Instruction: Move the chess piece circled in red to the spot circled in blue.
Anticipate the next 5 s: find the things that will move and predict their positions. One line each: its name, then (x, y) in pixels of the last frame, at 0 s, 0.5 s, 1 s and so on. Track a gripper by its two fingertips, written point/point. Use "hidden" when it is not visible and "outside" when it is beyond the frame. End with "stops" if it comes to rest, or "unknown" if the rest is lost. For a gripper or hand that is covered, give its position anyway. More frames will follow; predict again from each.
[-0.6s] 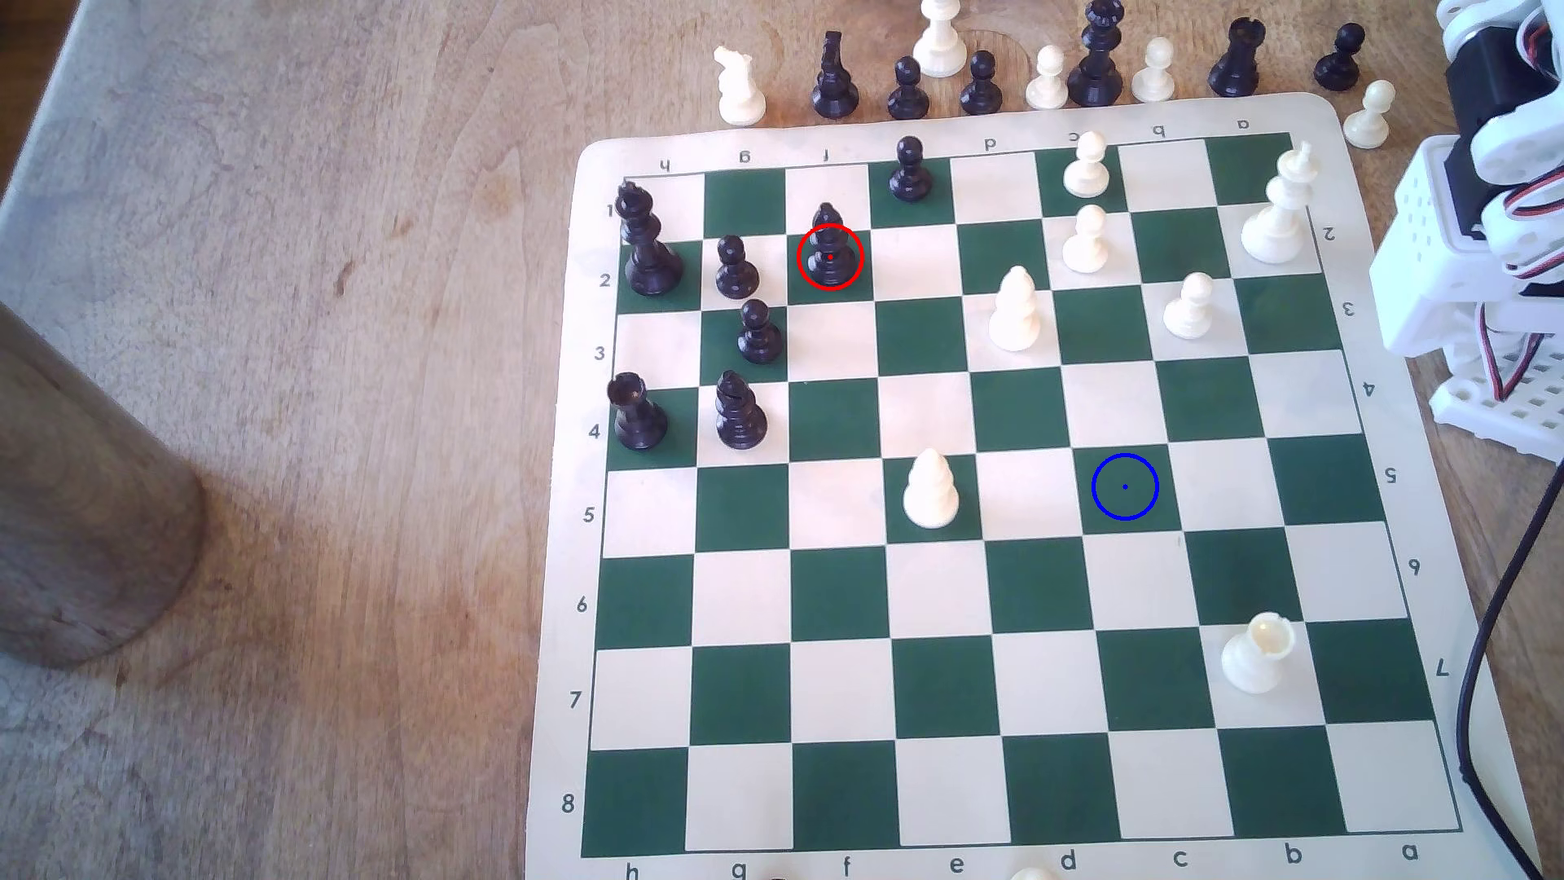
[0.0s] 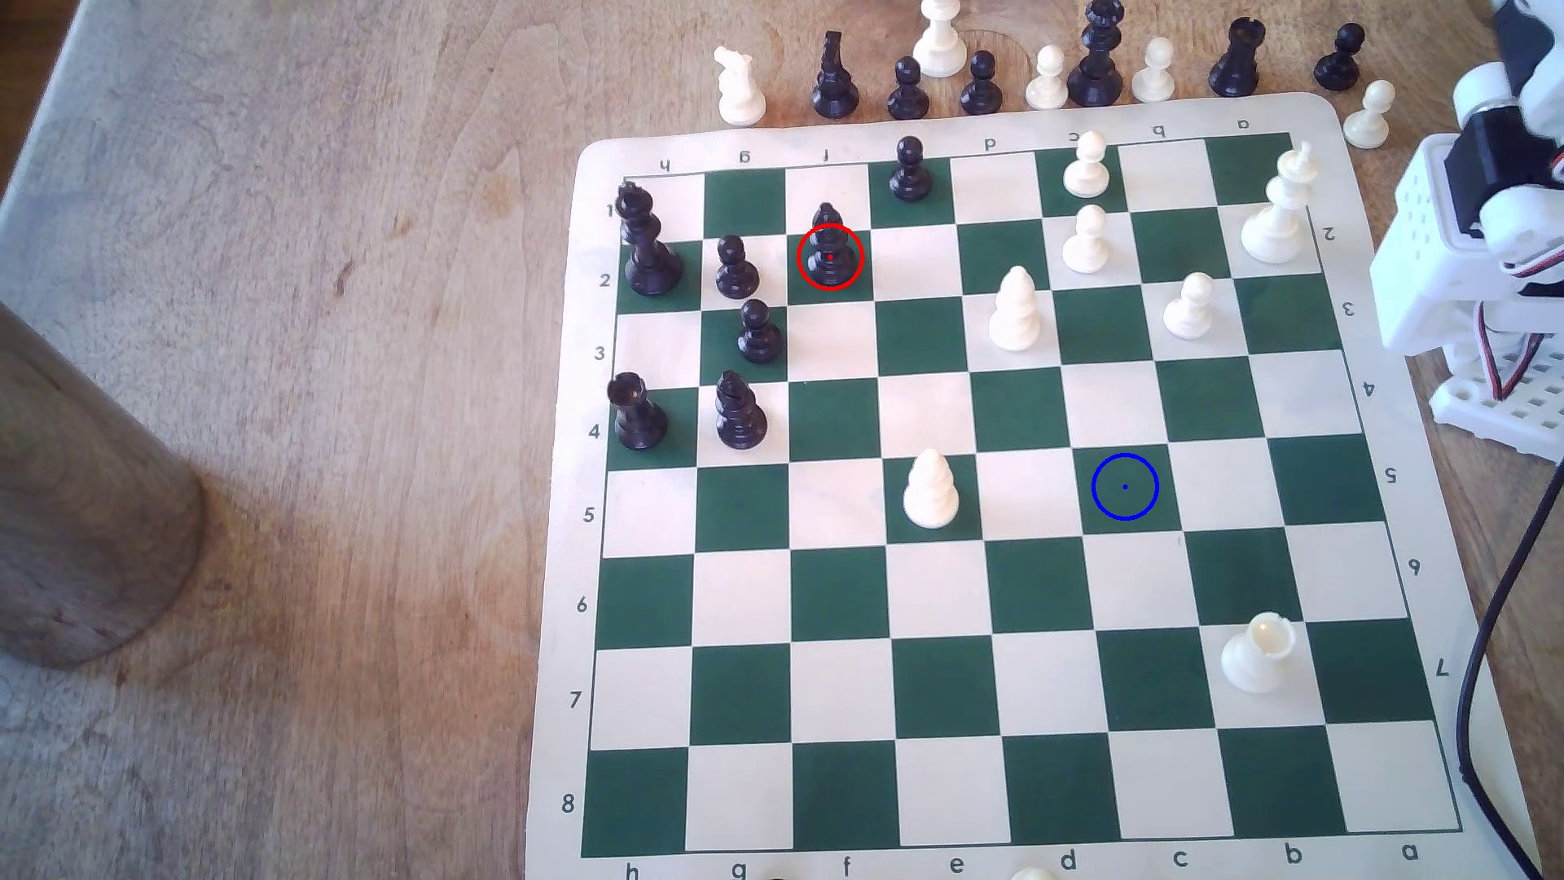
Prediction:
gripper: outside outside outside (1040, 41)/(1038, 47) (941, 80)/(936, 89) (860, 127)/(847, 150) (847, 164)/(829, 194) (822, 180)/(803, 211) (818, 211)/(801, 242) stops

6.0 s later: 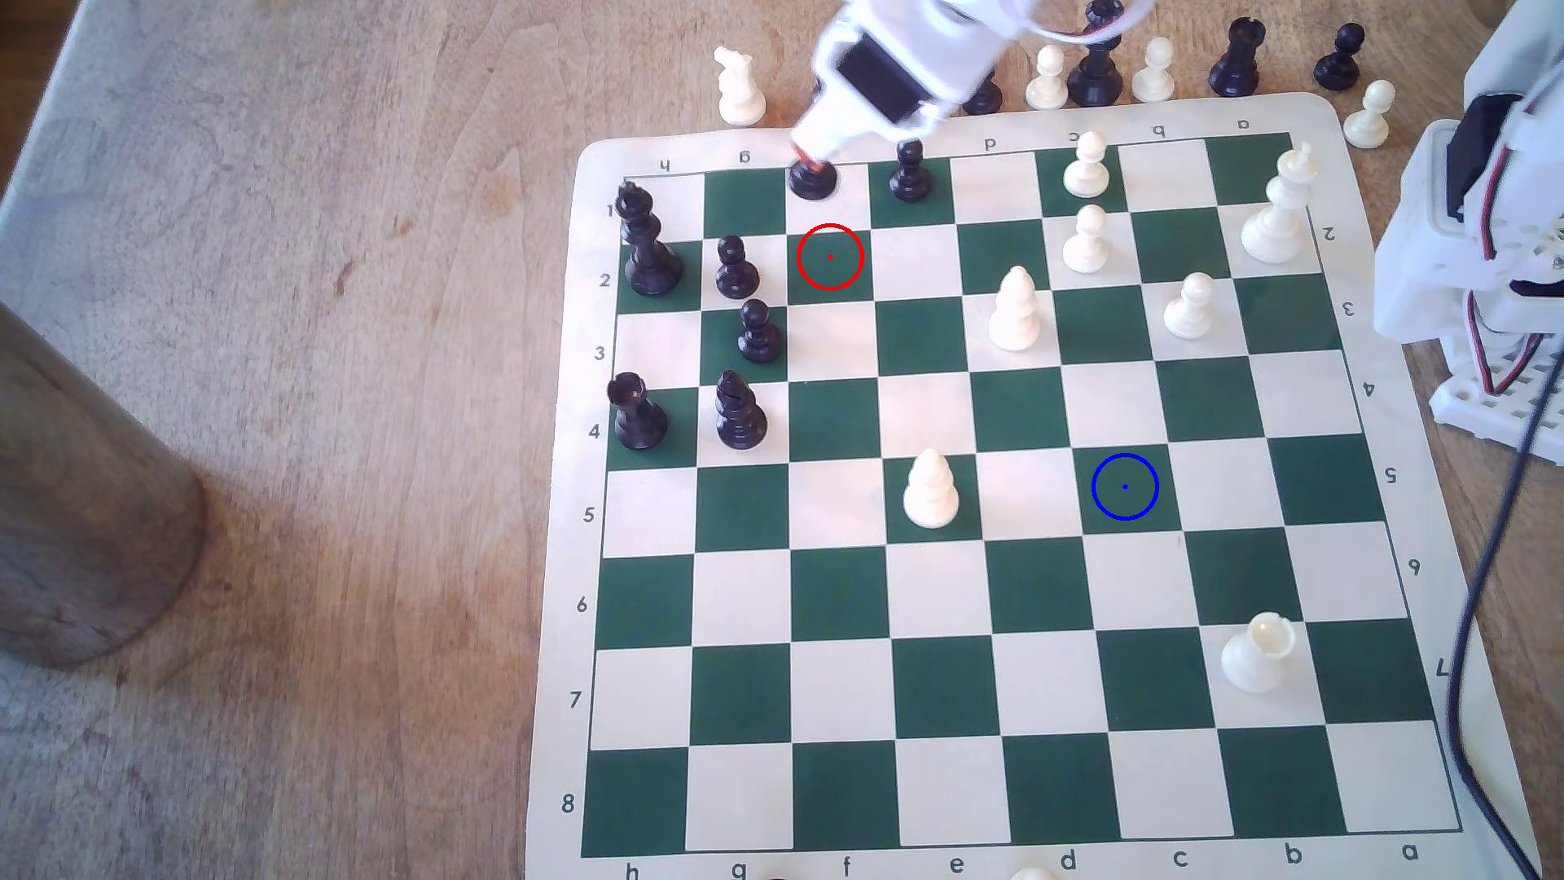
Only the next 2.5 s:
black chess bishop: (814, 159) (983, 300) (1083, 416) (1120, 453) (1121, 462) (1122, 470)
gripper: (819, 131)/(811, 144) (973, 265)/(971, 280) (1070, 390)/(1073, 407) (1118, 444)/(1125, 461) (1102, 445)/(1108, 462) (1100, 434)/(1105, 450)

